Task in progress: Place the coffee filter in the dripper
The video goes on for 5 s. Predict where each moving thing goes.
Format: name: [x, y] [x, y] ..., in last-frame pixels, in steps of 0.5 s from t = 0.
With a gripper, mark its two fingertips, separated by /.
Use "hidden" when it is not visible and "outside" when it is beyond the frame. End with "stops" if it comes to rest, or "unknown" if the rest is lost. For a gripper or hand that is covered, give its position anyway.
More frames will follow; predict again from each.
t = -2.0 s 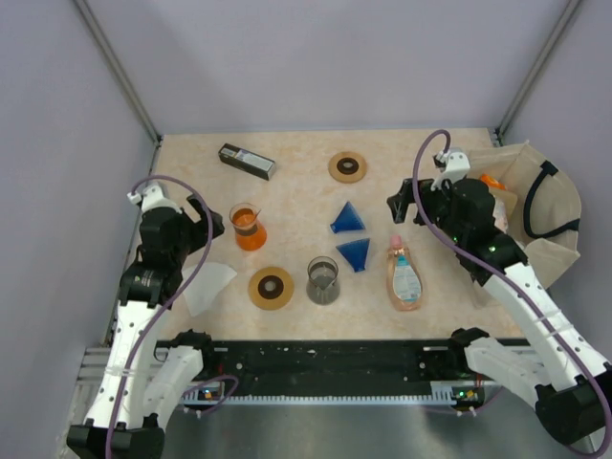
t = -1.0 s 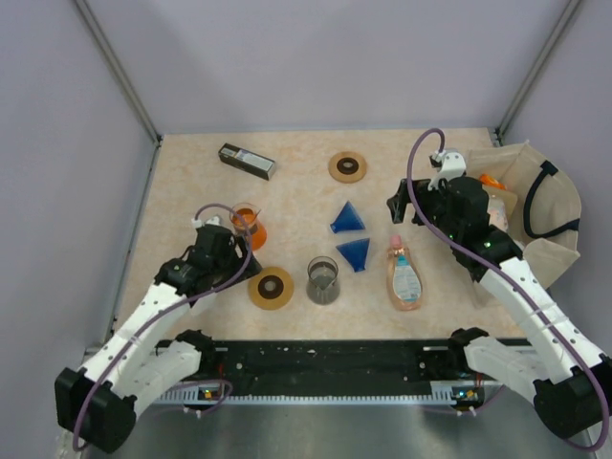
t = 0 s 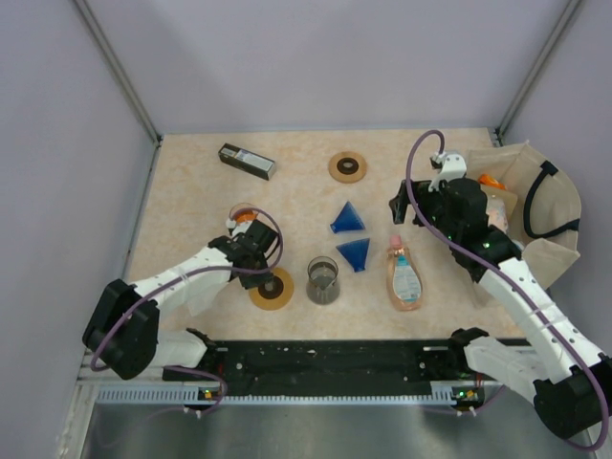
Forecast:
wooden ring holder: [271, 288] [271, 288] [271, 286] [271, 270] [276, 232] [292, 210] [305, 195] [316, 179] [326, 188] [303, 193] [301, 192]
robot's left gripper: [258, 284]/[266, 281] [262, 285]/[266, 284] [263, 284]/[263, 284] [260, 268]/[260, 268] [261, 234]/[262, 234] [283, 207]/[283, 207] [290, 202]/[290, 202] [266, 203]/[298, 195] [262, 202]/[283, 184] [286, 196]/[296, 183] [290, 192]/[292, 189]
robot's right gripper: [392, 201]/[427, 198] [394, 200]/[429, 198] [395, 200]/[430, 197] [395, 199]/[430, 196] [362, 205]/[386, 192] [312, 218]/[327, 208] [309, 213]/[313, 210] [322, 192]/[324, 190] [340, 194]/[341, 192] [317, 196]/[317, 194] [316, 201]/[321, 188]

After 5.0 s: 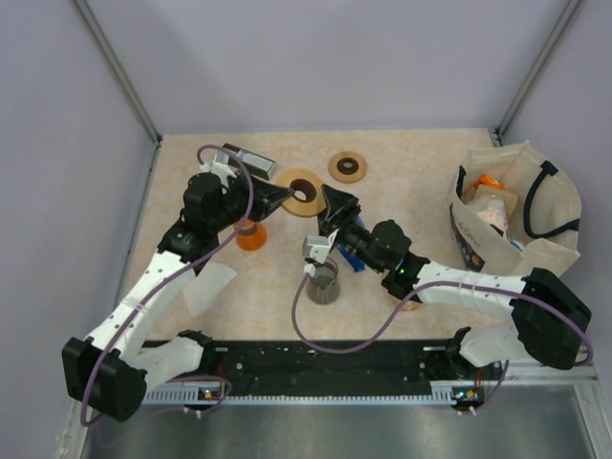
wooden ring holder: [301, 192] [273, 201] [245, 210] [244, 211] stops
robot's left gripper: [290, 192]/[291, 190] [251, 185]/[253, 183] [236, 212]/[237, 210] [237, 211]/[238, 209] [237, 213]/[239, 210] [230, 219]/[238, 210] [217, 228]/[234, 211] [206, 234]/[229, 214] [184, 231]/[211, 208] [204, 218]/[232, 203] [208, 224]/[236, 210]
robot's right gripper: [316, 202]/[322, 186] [320, 213]/[341, 180] [335, 221]/[361, 190] [335, 221]/[362, 190] [334, 223]/[359, 191] [334, 223]/[359, 191] [334, 223]/[359, 191] [334, 223]/[359, 191] [335, 221]/[362, 191] [345, 173]/[381, 163] [346, 205]/[372, 199]

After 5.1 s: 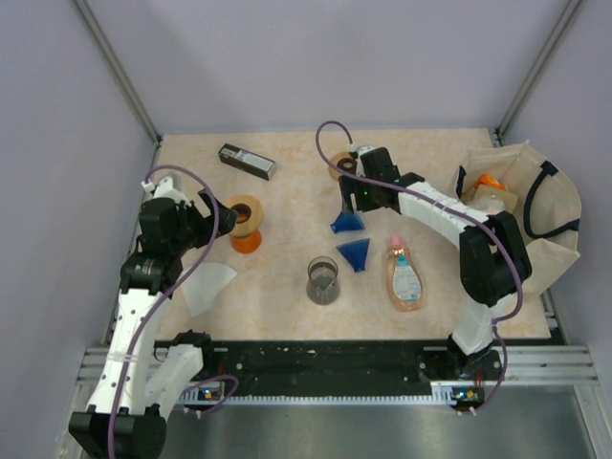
blue ribbed cone dripper: [347, 219] [348, 218] [347, 211] [327, 205] [311, 218] [310, 221] [308, 220] [285, 210] [249, 194] [240, 200] [237, 202]
robot's left gripper: [207, 227]/[235, 213] [207, 233]/[234, 218] [207, 234]/[234, 218] [249, 218]/[272, 205] [276, 206]/[299, 202] [290, 216]/[300, 216] [296, 220]/[296, 220] [279, 210]/[279, 210] [229, 198]/[229, 198] [223, 206]/[223, 206] [222, 207]/[222, 206]
robot's right gripper: [345, 209]/[367, 203] [342, 213]/[351, 211] [340, 209]/[340, 209] [324, 224]/[324, 223] [311, 239]/[310, 238] [314, 239]/[313, 238] [316, 242]/[313, 237] [319, 245]/[306, 211] [329, 194]/[353, 162] [373, 165]/[413, 158] [375, 170]/[414, 162]

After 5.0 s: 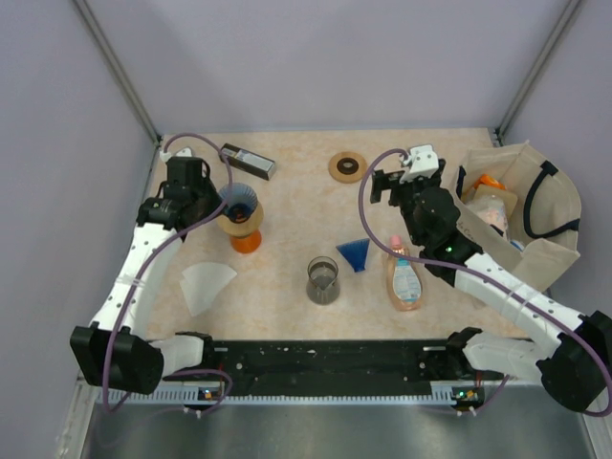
robot's right gripper: [375, 170]/[414, 163] [367, 174]/[405, 165] [305, 172]/[333, 162] [247, 194]/[267, 186] [238, 202]/[242, 200] [241, 199]/[243, 198] stops

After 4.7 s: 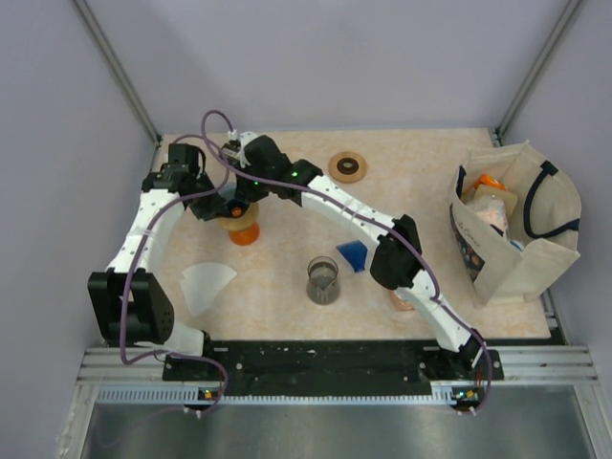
white paper coffee filter: [207, 286] [207, 286] [207, 286] [207, 286] [207, 286] [207, 286] [207, 286] [207, 286] [217, 282] [237, 280] [252, 285]
white paper coffee filter: [206, 286] [206, 286] [206, 286] [206, 286] [206, 286] [206, 286] [206, 286] [206, 286] [216, 282] [236, 280] [251, 285]
robot's left gripper: [221, 215]/[226, 213] [212, 207]/[224, 201] [188, 193]/[220, 175] [193, 213]/[224, 200] [202, 234]/[231, 221] [188, 258]/[215, 236] [182, 296]/[198, 266] [196, 299]/[210, 270] [207, 295]/[219, 266] [227, 295]/[240, 267] [244, 301]/[258, 274]
robot's right gripper: [240, 197]/[241, 197] [240, 196]/[251, 190] [230, 180]/[260, 165] [316, 171]/[350, 162] [374, 210]/[410, 209] [365, 221]/[398, 217] [305, 244]/[330, 234] [303, 249]/[328, 240] [303, 249]/[329, 240] [299, 249]/[323, 242] [295, 249]/[320, 242]

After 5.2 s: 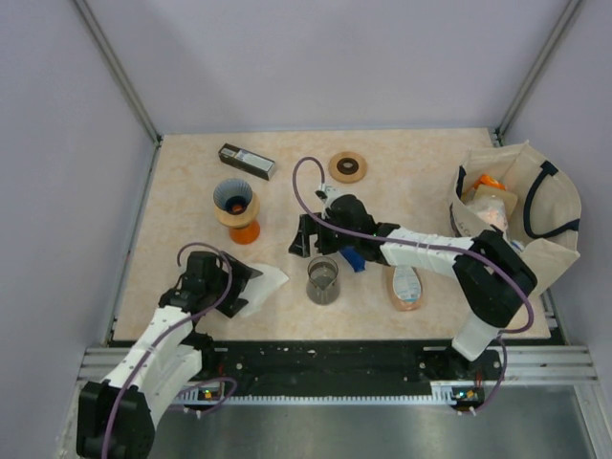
white paper coffee filter: [257, 287] [259, 287] [261, 288] [261, 288] [261, 287] [265, 270] [278, 234] [284, 216] [284, 216] [285, 219] [282, 214]
white paper coffee filter: [256, 287] [258, 287] [259, 288] [259, 288] [259, 287] [255, 288] [252, 283] [255, 268] stops
robot's left gripper: [246, 302]/[260, 274] [248, 302]/[261, 274] [250, 301]/[263, 274] [250, 301]/[263, 273] [251, 300]/[264, 273] [248, 301]/[262, 273] [239, 284]/[257, 259] [241, 264]/[261, 244] [259, 237]/[274, 218] [266, 232]/[281, 213] [259, 232]/[275, 213]
robot's right gripper: [290, 249]/[314, 244] [276, 250]/[300, 245] [272, 265]/[293, 261] [271, 276]/[286, 274] [270, 280]/[277, 279] [279, 271]/[280, 270] [295, 236]/[295, 235] [306, 224]/[306, 224] [299, 225]/[299, 225] [303, 226]/[303, 225] [303, 222]/[303, 221]

